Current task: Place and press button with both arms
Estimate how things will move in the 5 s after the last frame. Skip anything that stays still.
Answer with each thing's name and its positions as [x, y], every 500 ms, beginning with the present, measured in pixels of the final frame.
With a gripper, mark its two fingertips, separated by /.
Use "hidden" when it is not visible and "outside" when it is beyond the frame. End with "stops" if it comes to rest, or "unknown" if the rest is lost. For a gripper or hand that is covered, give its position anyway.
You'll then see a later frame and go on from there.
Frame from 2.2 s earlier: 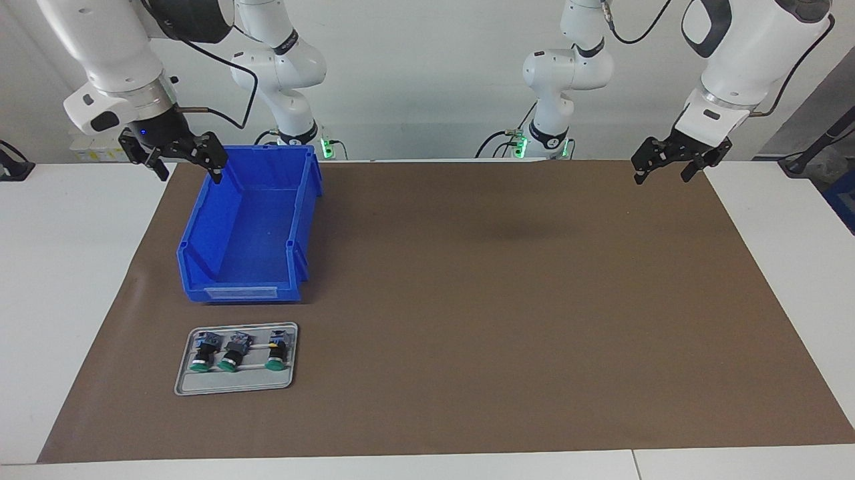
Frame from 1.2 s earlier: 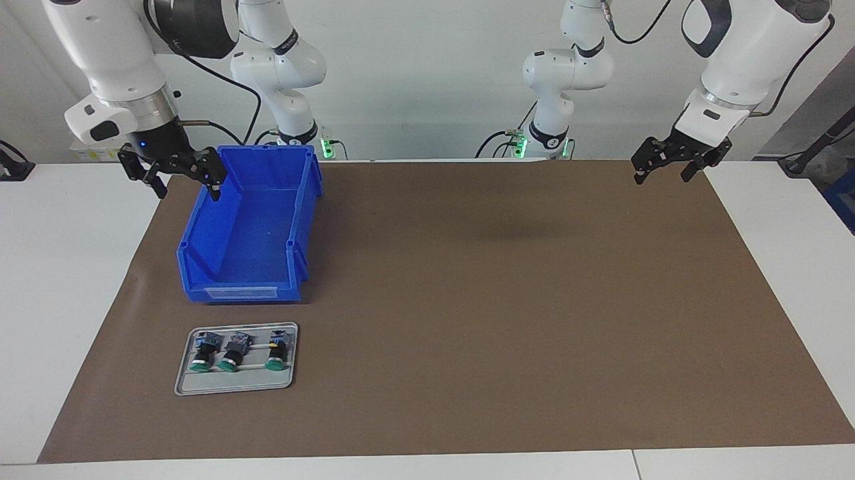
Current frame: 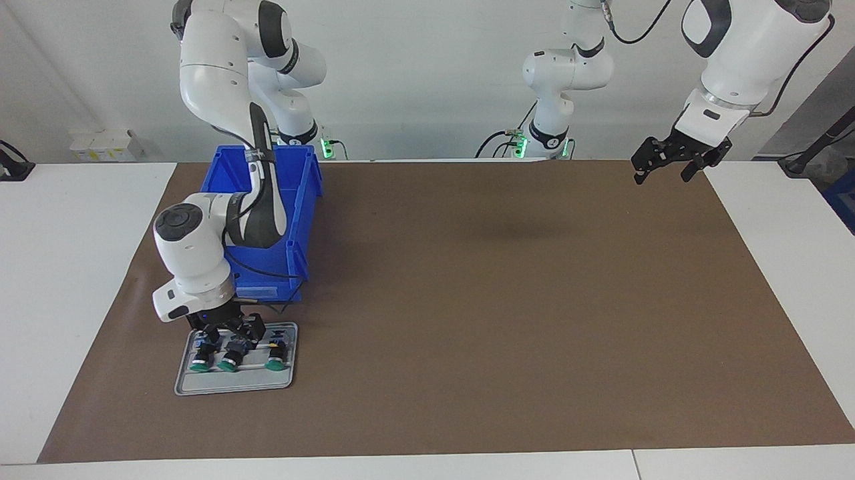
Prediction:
green push button: [234, 352] [234, 352] [231, 353] [223, 354] [294, 315] [365, 277] [443, 258] [478, 264] stops
robot's left gripper: [642, 180]/[685, 177] [642, 180]/[685, 177] [642, 180]/[685, 177] [642, 180]/[685, 177] [642, 180]/[685, 177] [642, 180]/[685, 177] [642, 180]/[685, 177] [642, 180]/[685, 177] [628, 179]/[673, 180] [601, 189]/[646, 203] [553, 195]/[584, 222]
robot's right gripper: [216, 340]/[252, 346] [218, 346]/[252, 352] [221, 350]/[244, 354] [213, 353]/[231, 357] [221, 319]/[231, 332] [362, 269]/[368, 284] [443, 251]/[449, 264] [477, 258]/[482, 270] [475, 257]/[479, 269] [471, 243]/[484, 267] [393, 233]/[415, 257]

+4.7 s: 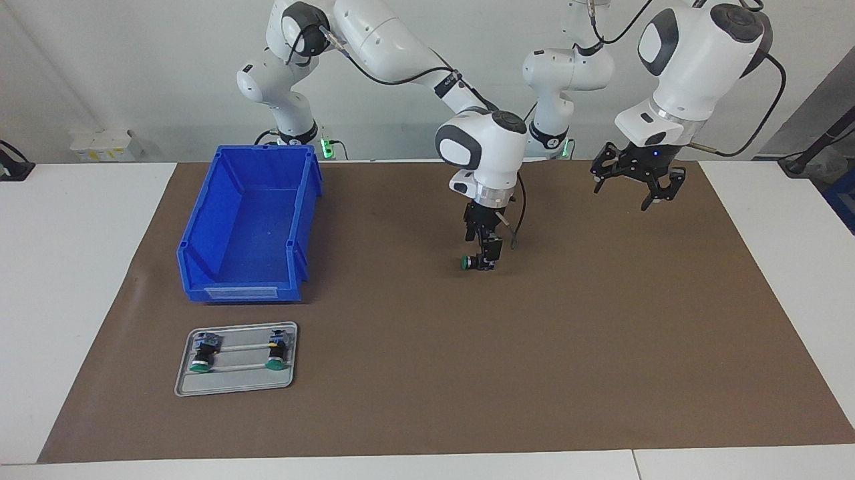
green push button: [478, 263] [478, 263] [478, 263] [478, 263] [478, 262] [481, 262] [487, 263] [490, 264] [495, 256] [500, 249] [498, 247]
robot's left gripper: [588, 194]/[629, 214] [517, 205]/[541, 232] [480, 229]/[497, 255] [464, 249]/[477, 274] [465, 259]/[472, 272] [466, 262]/[470, 270] [478, 273]/[479, 275] [476, 273]/[478, 276] [468, 263]/[470, 266] [486, 251]/[487, 254] [483, 246]/[488, 256]
robot's right gripper: [452, 240]/[469, 264] [347, 232]/[374, 254] [217, 227]/[258, 239] [164, 172]/[210, 182] stops

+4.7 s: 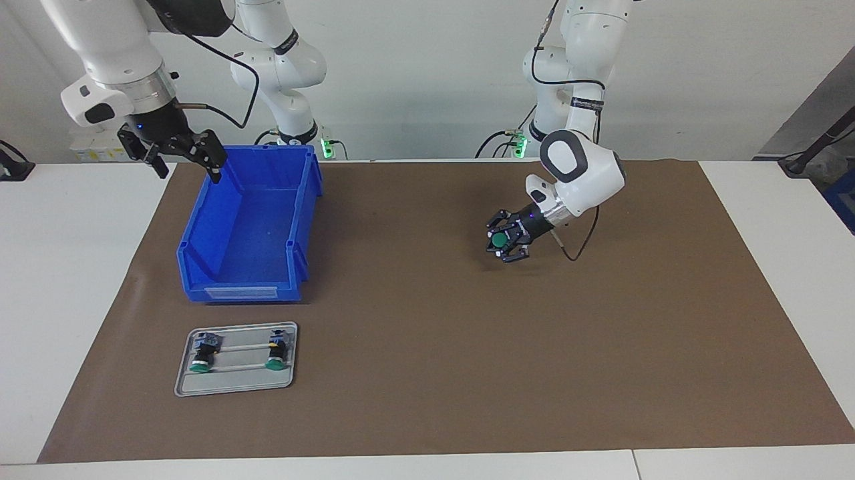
robot's left gripper: [485, 251]/[487, 253] [482, 243]/[490, 258] [479, 236]/[489, 254] [467, 230]/[475, 241] [479, 225]/[481, 227] [488, 225]/[488, 225] [492, 233]/[493, 233] [490, 230]/[490, 230] [501, 230]/[501, 230] [503, 240]/[503, 241] [502, 242]/[502, 242]

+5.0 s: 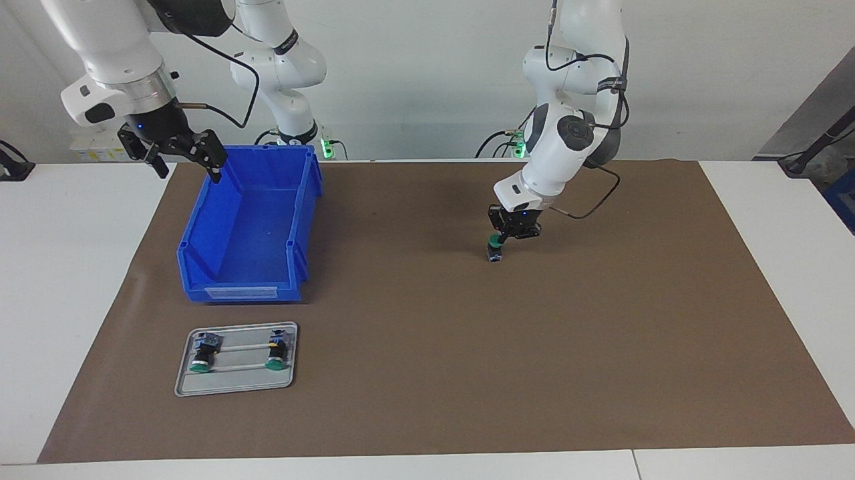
robot's left gripper: [502, 242]/[502, 242] [504, 240]/[504, 240] [614, 216]/[617, 216] [663, 195]/[699, 197] [655, 200]/[704, 204] [648, 212]/[696, 217] [648, 204]/[695, 208] stops

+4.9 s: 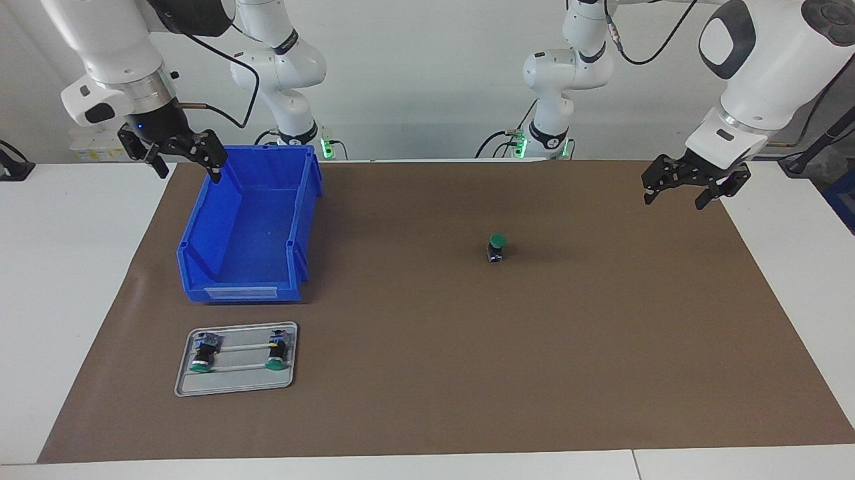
robot's right gripper: [166, 174]/[215, 179] [166, 174]/[215, 179] [166, 174]/[215, 179] [166, 174]/[215, 179] [166, 174]/[215, 179] [166, 174]/[215, 179] [182, 180]/[232, 183] [331, 204]/[377, 203] [451, 237]/[491, 234] [484, 242]/[519, 240] [482, 253]/[516, 248]

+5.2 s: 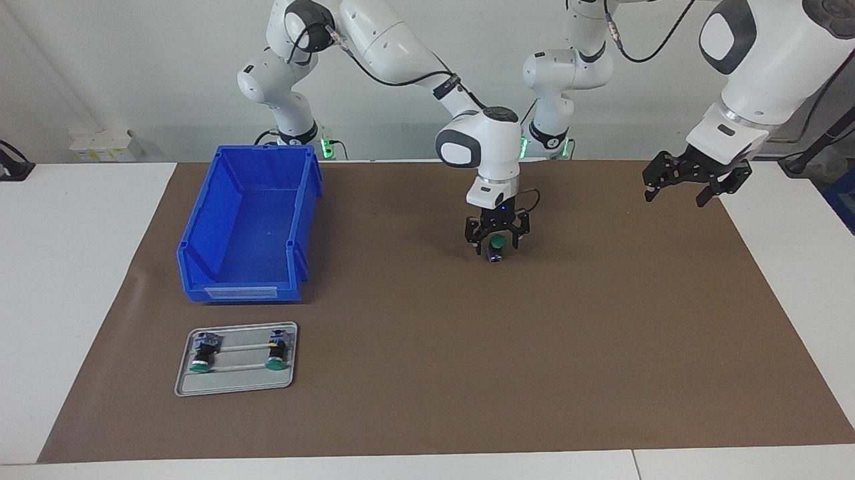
green push button: [496, 248] [496, 248] [495, 249] [483, 253] [410, 259] [346, 252] [283, 245] [254, 243] [259, 246] stops
robot's right gripper: [480, 254]/[514, 248] [482, 254]/[510, 249] [490, 254]/[502, 252] [476, 260]/[490, 259] [343, 257]/[360, 257] [244, 232]/[261, 232] [242, 245]/[256, 244] [252, 250]/[265, 249] [232, 242]/[269, 241] [189, 202]/[233, 205] [146, 163]/[195, 170]

